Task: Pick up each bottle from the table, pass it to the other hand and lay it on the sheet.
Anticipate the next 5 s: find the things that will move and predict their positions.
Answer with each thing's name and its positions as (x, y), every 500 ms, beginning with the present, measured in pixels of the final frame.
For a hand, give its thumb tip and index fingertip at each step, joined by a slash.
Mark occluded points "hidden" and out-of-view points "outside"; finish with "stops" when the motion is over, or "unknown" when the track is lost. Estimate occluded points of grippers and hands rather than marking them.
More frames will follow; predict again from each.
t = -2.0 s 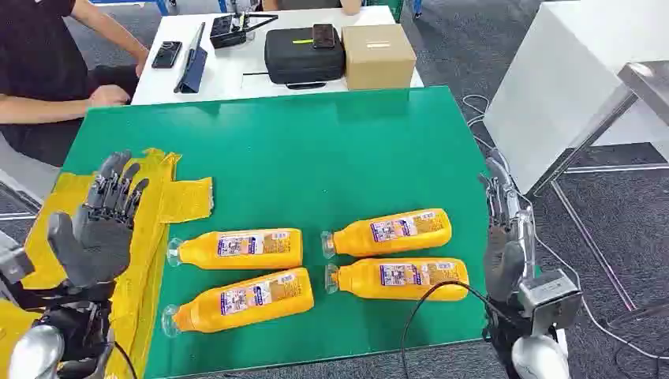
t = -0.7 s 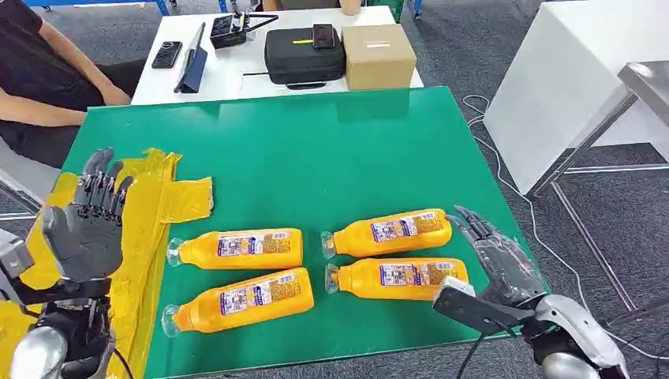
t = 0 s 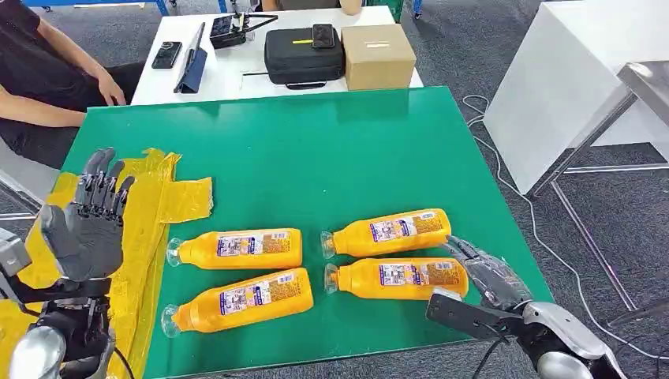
orange bottle: (399, 278) (399, 278) (399, 276) (398, 273) (396, 272) (392, 276) (388, 283) (387, 286) (387, 287) (392, 228) (403, 168)
left robot hand: (48, 206)/(99, 152) (43, 208)/(95, 153) (42, 207)/(96, 152) (44, 206)/(100, 149) (46, 205)/(102, 149) (46, 203)/(103, 147) (47, 201)/(103, 145) (49, 201)/(106, 145) (52, 201)/(110, 147) (59, 202)/(117, 155) (88, 193)/(132, 150)
right robot hand: (456, 300)/(450, 237) (447, 302)/(451, 250) (442, 301)/(453, 254) (437, 297)/(449, 250) (431, 294)/(442, 247) (425, 297)/(435, 248) (419, 304)/(428, 252) (418, 307)/(425, 256) (418, 308)/(422, 260) (436, 257)/(434, 206) (433, 214)/(449, 156)
person's right hand: (102, 111)/(110, 119) (102, 111)/(110, 119) (111, 73)/(123, 78) (112, 80)/(122, 87) (103, 67)/(114, 76) (97, 55)/(109, 63) (94, 44)/(107, 49) (100, 53)/(112, 57) (109, 67)/(119, 71) (112, 94)/(124, 98) (88, 52)/(99, 53)
person's left hand: (110, 104)/(123, 104) (54, 4)/(71, 2) (61, 54)/(77, 56) (28, 4)/(40, 0) (18, 4)/(29, 0) (21, 8)/(26, 9) (31, 13)/(27, 24) (60, 43)/(63, 51) (94, 79)/(109, 81) (54, 43)/(74, 50) (54, 51)/(55, 44)

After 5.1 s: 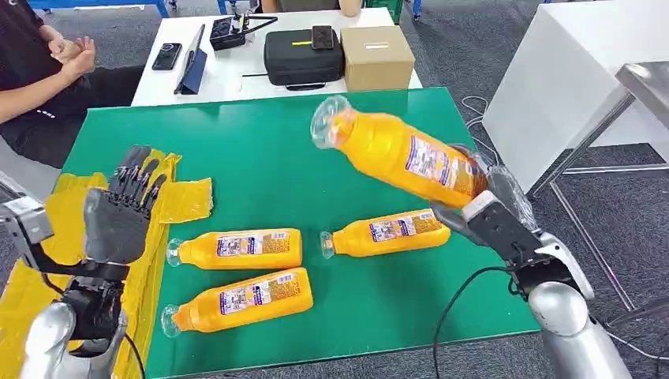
orange bottle: (406, 156) (336, 117) (272, 129) (254, 154) (251, 157) (236, 143) (220, 129) (219, 105) (202, 101) (178, 112) (254, 76)
black smartphone: (323, 36) (323, 36) (323, 36) (323, 36) (323, 36) (323, 36) (323, 36) (323, 36) (323, 36) (310, 34) (302, 34)
left robot hand: (95, 191)/(136, 148) (177, 171)/(175, 119) (199, 160)/(178, 109) (189, 155)/(170, 108) (185, 154)/(168, 107) (172, 153)/(154, 110) (159, 153)/(140, 112) (154, 157)/(132, 119) (160, 158)/(134, 120) (172, 160)/(143, 126) (171, 160)/(148, 117)
right robot hand: (432, 206)/(452, 147) (369, 172)/(391, 117) (317, 180)/(332, 125) (298, 192)/(311, 140) (295, 194)/(306, 143) (285, 190)/(299, 136) (275, 187)/(291, 129) (272, 174)/(293, 117) (256, 172)/(276, 113) (237, 187)/(256, 128) (280, 154)/(305, 103)
person's right hand: (82, 40)/(92, 40) (86, 35)/(96, 36) (88, 58)/(98, 61) (73, 21)/(80, 17) (90, 38)/(99, 32) (98, 54)/(107, 50) (107, 70)/(115, 68) (90, 54)/(98, 52) (82, 52)/(90, 52) (89, 63)/(99, 65) (75, 21)/(86, 20)
person's left hand: (56, 54)/(52, 44) (41, 13)/(28, 11) (40, 4)/(31, 6) (54, 6)/(71, 19) (67, 20)/(84, 36) (57, 21)/(75, 37) (48, 23)/(67, 37) (50, 32)/(73, 51) (71, 67)/(84, 67) (73, 58)/(86, 63) (69, 19)/(82, 18)
second person's hand: outside outside outside outside (311, 13)/(319, 19) (309, 12)/(316, 16) (307, 11)/(314, 14) (298, 16)/(303, 22) (307, 25)/(314, 32) (302, 21)/(306, 29) (299, 21)/(304, 28)

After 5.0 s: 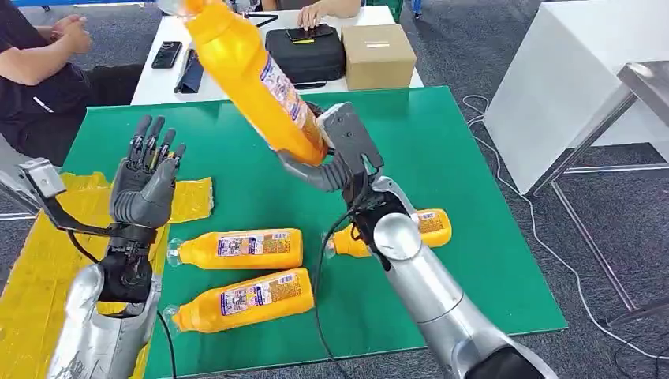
orange bottle: (254, 76) (249, 108) (232, 109) (232, 109) (207, 125) (197, 137) (199, 139) (196, 142) (186, 143) (165, 143) (90, 150)
left robot hand: (171, 160)/(148, 117) (188, 161)/(176, 110) (194, 153)/(183, 104) (198, 151)/(185, 103) (209, 135)/(175, 106) (216, 127)/(185, 105) (217, 126)/(195, 105) (211, 126)/(193, 108) (197, 126)/(185, 108) (170, 125)/(165, 108) (119, 148)/(93, 123)
right robot hand: (280, 154)/(305, 103) (285, 166)/(306, 119) (275, 165)/(293, 116) (275, 169)/(293, 118) (252, 181)/(269, 129) (241, 191)/(257, 141) (242, 193)/(258, 147) (240, 195)/(254, 150) (245, 199)/(262, 152) (261, 206)/(285, 157) (397, 198)/(400, 158)
person's right hand: (75, 21)/(86, 20) (71, 23)/(82, 26) (82, 23)/(93, 31) (48, 13)/(82, 28) (49, 13)/(81, 24) (52, 16)/(82, 24) (56, 20)/(87, 25) (57, 22)/(88, 28) (59, 23)/(87, 31) (59, 19)/(94, 29) (67, 33)/(91, 42)
person's left hand: (69, 19)/(82, 18) (65, 19)/(79, 21) (73, 23)/(90, 24) (69, 40)/(82, 46) (69, 36)/(83, 41) (69, 34)/(82, 40) (76, 35)/(89, 40) (82, 39)/(96, 43) (81, 43)/(95, 50) (84, 47)/(99, 55) (82, 58)/(93, 64)

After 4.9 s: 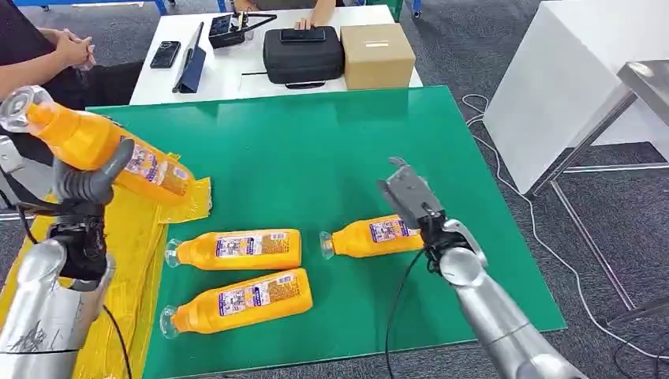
orange bottle: (102, 150) (51, 160) (48, 198) (98, 225) (130, 212) (148, 202) (146, 198) (145, 193) (141, 179) (136, 157) (132, 136)
left robot hand: (130, 141)/(113, 120) (81, 176)/(32, 138) (76, 215)/(50, 173) (134, 235)/(119, 194) (148, 227)/(141, 183) (143, 208)/(147, 168) (110, 175)/(127, 147) (76, 141)/(107, 126) (70, 127)/(104, 117) (81, 125)/(113, 118) (93, 124)/(122, 118)
right robot hand: (383, 194)/(391, 159) (441, 209)/(428, 154) (439, 209)/(420, 153) (427, 215)/(405, 159) (416, 220)/(390, 164) (415, 221)/(391, 165) (430, 217)/(417, 159) (444, 214)/(443, 153) (443, 220)/(444, 159) (433, 233)/(429, 174) (422, 247)/(413, 188)
person's right hand: (65, 32)/(90, 40) (74, 37)/(94, 49) (75, 41)/(95, 51) (77, 45)/(94, 55) (78, 46)/(94, 56) (82, 60)/(98, 68) (90, 92)/(108, 95) (99, 123)/(117, 123) (105, 137)/(123, 132) (108, 137)/(127, 128) (112, 138)/(130, 124)
person's left hand: (82, 57)/(93, 63) (82, 61)/(92, 70) (82, 63)/(92, 72) (82, 63)/(91, 73) (82, 63)/(91, 73) (83, 65)/(94, 74) (87, 70)/(100, 76) (90, 74)/(107, 79) stops
second person's hand: (295, 24)/(302, 29) (293, 23)/(303, 29) (293, 25)/(303, 29) (295, 25)/(304, 29) (293, 25)/(301, 30) (295, 25)/(305, 30) (304, 25)/(318, 30) (313, 25)/(331, 30) (316, 26)/(333, 32) (314, 29)/(326, 34) (312, 31)/(320, 36)

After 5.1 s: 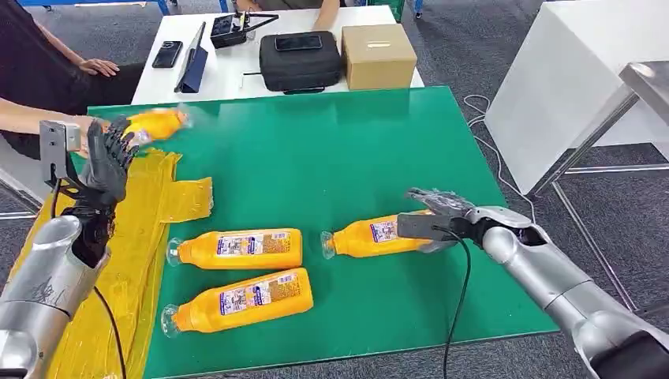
orange bottle: (131, 132) (137, 114) (143, 96) (148, 80) (145, 75) stops
orange bottle: (389, 233) (387, 230) (385, 227) (385, 207) (391, 117) (380, 49) (323, 76) (304, 91) (284, 82) (240, 86) (235, 86)
left robot hand: (95, 124)/(123, 118) (96, 123)/(126, 118) (97, 122)/(129, 118) (100, 122)/(130, 117) (123, 132)/(138, 112) (190, 155)/(185, 96) (237, 134)/(221, 90) (259, 123)/(242, 80) (274, 102)/(249, 70) (285, 99)/(244, 62) (281, 99)/(237, 61)
right robot hand: (420, 249)/(410, 191) (418, 247)/(412, 196) (415, 245)/(413, 202) (415, 232)/(419, 192) (412, 170)/(432, 121) (370, 118)/(414, 76) (339, 144)/(370, 98) (325, 153)/(349, 103) (302, 140)/(332, 94) (269, 144)/(294, 92) (263, 146)/(286, 98)
person's right hand: (113, 138)/(131, 124) (119, 132)/(136, 120) (126, 126)/(140, 117) (125, 121)/(138, 115) (105, 115)/(119, 116) (117, 105)/(133, 98) (115, 107)/(130, 103) (104, 116)/(117, 120) stops
second person's hand: (311, 31)/(319, 37) (317, 37)/(325, 43) (322, 42)/(331, 49) (326, 45)/(336, 53) (326, 40)/(338, 48) (325, 37)/(336, 45) (316, 31)/(324, 37) (299, 29)/(305, 35) (297, 29)/(303, 34) stops

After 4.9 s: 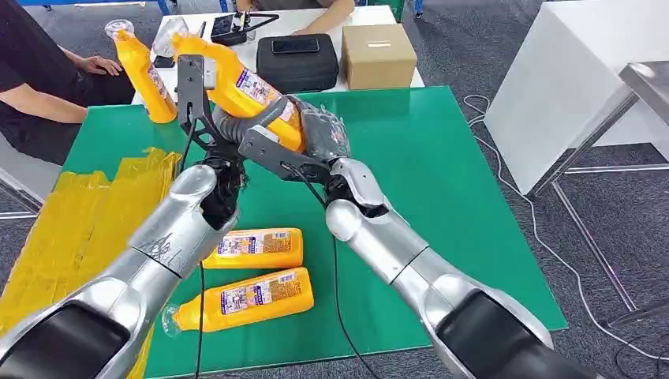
orange bottle: (237, 86) (226, 89) (199, 88) (87, 71) (50, 96) (78, 133) (111, 198) (131, 239) stops
left robot hand: (284, 99)/(238, 61) (269, 97)/(230, 63) (240, 93)/(201, 59) (130, 69)/(93, 42) (77, 101)/(42, 74) (91, 155)/(61, 118) (122, 217)/(114, 171) (145, 254)/(150, 204) (136, 228)/(123, 192) (48, 241)/(23, 205) (24, 248)/(0, 218)
right robot hand: (266, 144)/(289, 96) (255, 150)/(278, 105) (262, 157)/(285, 113) (328, 169)/(352, 123) (403, 153)/(413, 108) (414, 163)/(420, 116) (400, 166)/(402, 122) (388, 171)/(388, 130) (363, 200)/(362, 153) (332, 241)/(321, 174) (297, 269)/(290, 205)
person's right hand: (104, 117)/(117, 124) (104, 117)/(117, 124) (104, 117)/(117, 124) (104, 117)/(117, 124) (104, 117)/(117, 124) (104, 117)/(117, 124) (104, 117)/(117, 124) (104, 117)/(117, 124) (106, 108)/(120, 107) (98, 105)/(108, 94) (102, 173)/(89, 182)

